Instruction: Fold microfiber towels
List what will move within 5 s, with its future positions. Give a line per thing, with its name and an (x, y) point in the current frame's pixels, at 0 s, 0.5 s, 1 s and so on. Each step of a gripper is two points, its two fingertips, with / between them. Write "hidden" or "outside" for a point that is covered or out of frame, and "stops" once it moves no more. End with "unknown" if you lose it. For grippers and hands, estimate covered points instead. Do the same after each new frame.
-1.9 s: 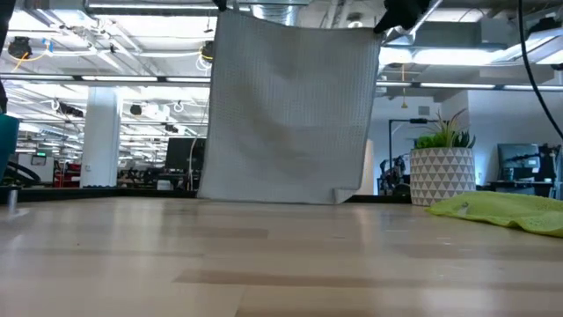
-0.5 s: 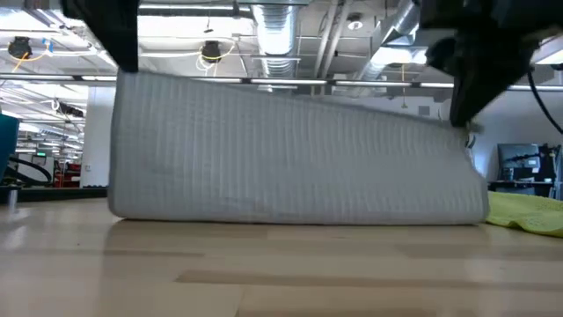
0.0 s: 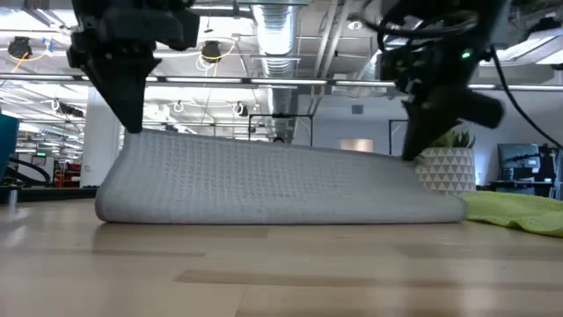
grey waffle towel: (274, 188) (271, 195) (271, 196) (280, 206) (280, 206) (280, 206) (278, 206) (272, 204) (260, 198) (244, 190) (227, 185)
robot's left gripper: (131, 133)/(131, 133) (169, 137)/(169, 137) (179, 142)/(180, 142) (178, 140)/(187, 145) (169, 129)/(181, 133) (160, 122)/(173, 125) (161, 122)/(175, 125) (161, 122)/(175, 125) (160, 123)/(174, 125) (157, 124)/(171, 127) (150, 125)/(163, 128)
robot's right gripper: (406, 159)/(406, 159) (364, 169)/(364, 168) (364, 177)/(364, 176) (365, 181)/(365, 174) (414, 186)/(395, 180) (417, 200)/(397, 192) (423, 218)/(404, 209) (381, 194)/(380, 193) (305, 149)/(305, 149) (255, 148)/(255, 148) (207, 129)/(207, 129)

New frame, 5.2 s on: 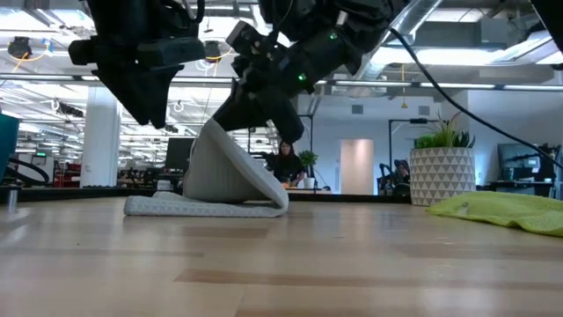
grey waffle towel: (220, 182) (220, 182) (214, 203) (214, 203) (214, 203) (214, 203) (214, 203) (188, 195) (106, 156) (44, 142) (15, 139)
robot's left gripper: (146, 124)/(159, 128) (144, 125)/(157, 129) (141, 127)/(154, 130) (195, 129)/(203, 128) (209, 178)/(207, 183) (212, 182)/(211, 189) (218, 216)/(215, 229) (201, 221)/(201, 221) (129, 121)/(129, 121) outside outside
robot's right gripper: (208, 131)/(207, 130) (206, 131)/(204, 125) (206, 131)/(202, 113) (293, 85)/(278, 84) (317, 68)/(296, 72) (312, 66)/(292, 70) (310, 67)/(291, 71) (306, 73)/(291, 77) (311, 79)/(295, 83) stops

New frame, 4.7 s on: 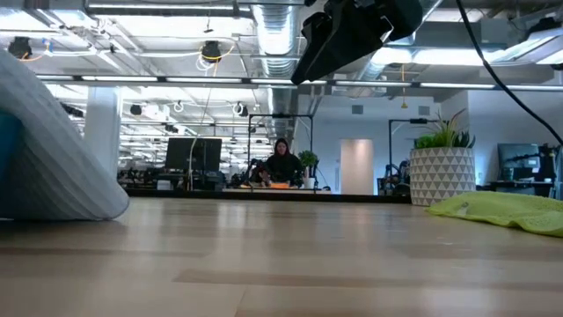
grey waffle towel: (32, 148) (4, 134) (3, 120) (2, 111) stops
lime green towel: (519, 211) (519, 211) (519, 211) (519, 211) (519, 211) (519, 211) (519, 211) (503, 214) (475, 215) stops
robot's left gripper: outside outside outside outside outside outside (47, 53)/(36, 25) (71, 61)/(68, 36) (87, 62)/(87, 40) (206, 73)/(212, 59) (380, 137)/(387, 134)
robot's right gripper: (310, 79)/(294, 82) (309, 78)/(295, 83) (316, 66)/(296, 77) (315, 58)/(295, 72) (327, 57)/(305, 71) (445, 99)/(417, 114) (497, 196)/(479, 191) (434, 230)/(421, 223) (328, 182)/(325, 179) (369, 107)/(357, 114) (473, 13)/(434, 43)

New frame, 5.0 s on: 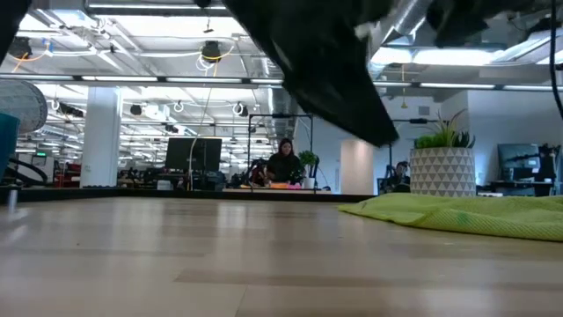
lime green towel: (475, 215) (475, 215) (475, 215) (474, 211) (457, 184) (393, 143) (362, 132) (370, 106) (347, 89) (350, 91) (353, 93)
robot's left gripper: (380, 137)/(387, 134) (423, 212)/(433, 213) (448, 227)/(462, 228) (449, 228)/(459, 226) (411, 139)/(411, 138) (366, 20)/(366, 20) (351, 29)/(351, 29) outside outside stops
robot's right gripper: (473, 13)/(434, 43) (491, 14)/(447, 42) (492, 16)/(447, 43) (493, 18)/(449, 45) (500, 31)/(455, 54) (482, 55)/(444, 75) (461, 92)/(431, 102) (415, 119)/(404, 115) (383, 134)/(391, 119) (383, 126)/(398, 110) (386, 124)/(401, 107)

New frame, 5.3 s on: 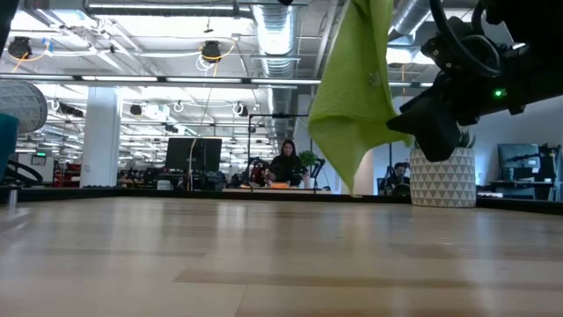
lime green towel: (356, 93) (352, 102) (362, 112) (361, 124) (335, 140) (338, 125) (343, 139) (345, 162) (333, 177) (311, 186) (296, 189)
robot's left gripper: outside outside (335, 30)/(335, 30) (300, 62)/(300, 62) (281, 83)/(281, 83) (289, 75)/(289, 75) (276, 90)/(276, 90) (264, 119)/(264, 119) (238, 142)/(238, 142) (229, 156)/(229, 156) (219, 160)/(219, 160)
robot's right gripper: (387, 125)/(402, 109) (397, 114)/(398, 113) (405, 58)/(405, 58) (415, 43)/(415, 43) (407, 97)/(407, 97) (403, 87)/(403, 87) (410, 102)/(410, 102) (438, 140)/(438, 140) (454, 190)/(454, 190) (399, 185)/(399, 185) (359, 191)/(359, 190)

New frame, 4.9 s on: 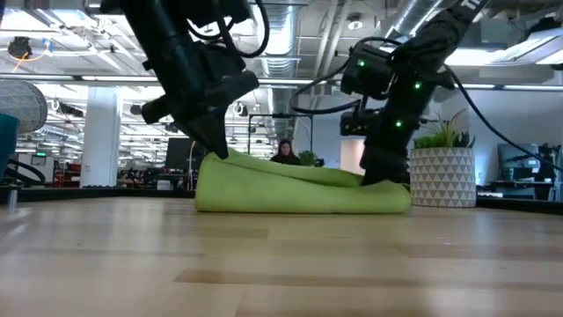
lime green towel: (299, 189) (290, 189) (294, 195) (298, 202) (299, 203) (299, 203) (299, 203) (299, 203) (294, 202) (274, 192) (257, 193)
robot's left gripper: (224, 158)/(224, 158) (213, 164)/(213, 164) (208, 166)/(215, 167) (209, 164)/(219, 167) (222, 163)/(221, 168) (232, 184)/(229, 193) (230, 192)/(227, 201) (229, 193)/(227, 202) (222, 194)/(222, 202) (198, 179)/(206, 187) (180, 155)/(192, 161)
robot's right gripper: (364, 192)/(364, 191) (359, 190)/(359, 190) (358, 193)/(360, 188) (353, 174)/(354, 163) (385, 190)/(369, 180) (377, 208)/(364, 197) (381, 211)/(369, 201) (384, 222)/(376, 213) (362, 200)/(362, 199) (305, 159)/(305, 159) (263, 171)/(263, 171)

